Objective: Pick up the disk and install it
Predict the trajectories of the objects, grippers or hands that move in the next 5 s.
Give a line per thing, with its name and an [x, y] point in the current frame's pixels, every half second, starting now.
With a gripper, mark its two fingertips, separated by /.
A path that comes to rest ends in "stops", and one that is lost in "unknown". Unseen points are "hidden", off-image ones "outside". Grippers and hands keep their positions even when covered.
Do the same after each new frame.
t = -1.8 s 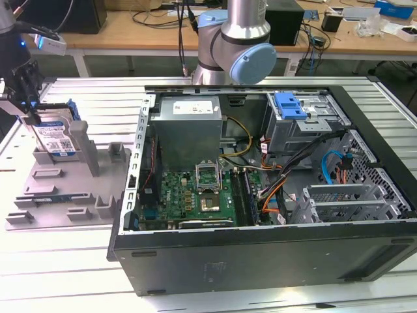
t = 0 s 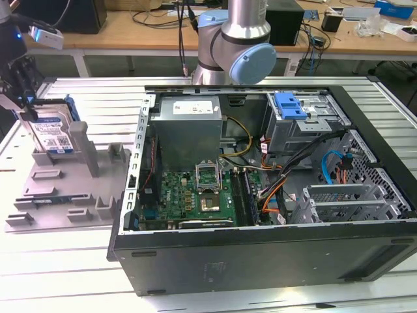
hard disk in blue caddy: [53, 128] [51, 127] [51, 125] [50, 123] [50, 121] [49, 119] [48, 117] [48, 115] [45, 105] [41, 95] [38, 86]
gripper: [34, 113]/[30, 121] [33, 111]/[28, 119] [33, 110]/[28, 118] [33, 108]/[28, 117] [33, 107]/[28, 116] [33, 107]/[28, 115] [34, 106]/[29, 114] [31, 102]/[26, 110] [22, 83]/[17, 91] [20, 77]/[14, 85] [16, 69]/[10, 77]

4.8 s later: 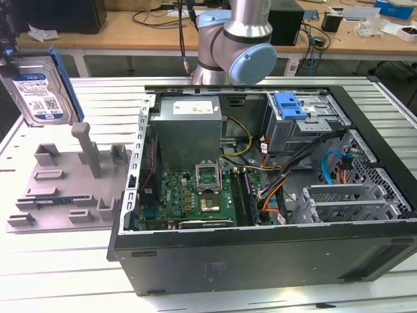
hard disk in blue caddy: [38, 88] [37, 83] [35, 77] [34, 71] [32, 65] [31, 59] [29, 54] [27, 48] [27, 45] stops
gripper: [18, 73]/[12, 81] [14, 65]/[8, 73] [11, 58]/[5, 66] [9, 53]/[2, 61] [6, 47]/outside [3, 40]/outside [0, 32]/outside outside stops

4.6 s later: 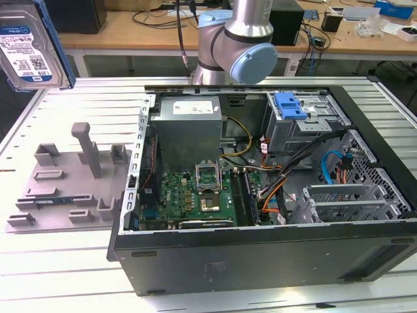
hard disk in blue caddy: [27, 45] [26, 44] [25, 41] [24, 36] [26, 37] [30, 40] [34, 44] [39, 47] [48, 51] [61, 56] [74, 60]
gripper: outside outside outside outside outside outside [5, 18]/outside [10, 22]/[2, 31] [14, 26]/[7, 36] [25, 30]/[18, 40] [42, 34]/[36, 44]

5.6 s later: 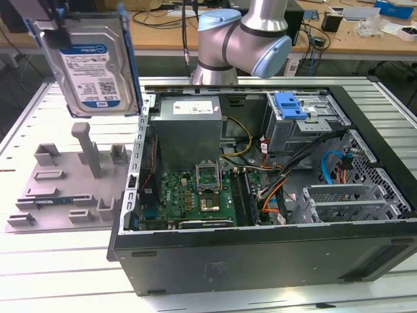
hard disk in blue caddy: [90, 65] [111, 70] [132, 76] [148, 81] [165, 86] [184, 92] [199, 97] [217, 103] [238, 109] [256, 114] [260, 115]
gripper: [68, 40]/[62, 50] [92, 45]/[88, 56] [108, 49]/[105, 61] [126, 54]/[124, 66] [142, 58]/[140, 71] [156, 62]/[156, 76] [176, 68]/[177, 82] [195, 74]/[197, 89] [212, 79]/[215, 94] [231, 84]/[236, 100] [234, 84]/[239, 100]

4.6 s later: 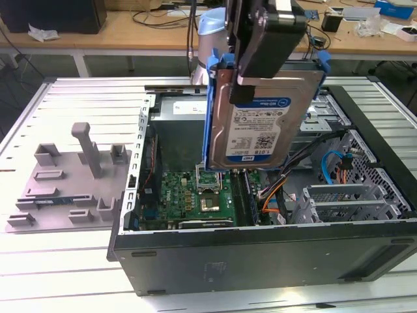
hard disk in blue caddy: [259, 115] [261, 115] [262, 115] [262, 116] [263, 116] [264, 116] [270, 117] [284, 119] [297, 120] [311, 120] [331, 121]
gripper: [233, 84]/[238, 100] [234, 84]/[239, 100] [234, 84]/[239, 100] [234, 84]/[239, 100] [234, 84]/[239, 100] [235, 84]/[240, 100] [239, 84]/[244, 100] [254, 87]/[261, 103] [270, 88]/[277, 104] [288, 88]/[296, 104] [307, 89]/[317, 105]

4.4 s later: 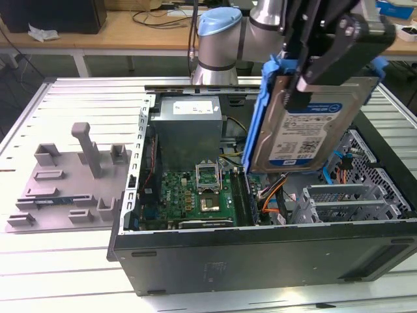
hard disk in blue caddy: [307, 120] [327, 121] [345, 122] [359, 123] [368, 126] [376, 129] [382, 130] [387, 132] [391, 133] stops
gripper: [285, 88]/[293, 104] [303, 89]/[312, 105] [322, 89]/[332, 105] [339, 91]/[350, 107] [348, 93]/[360, 109] [354, 97]/[366, 113] [359, 99]/[371, 115] [367, 99]/[379, 115] [372, 100]/[384, 116] stops

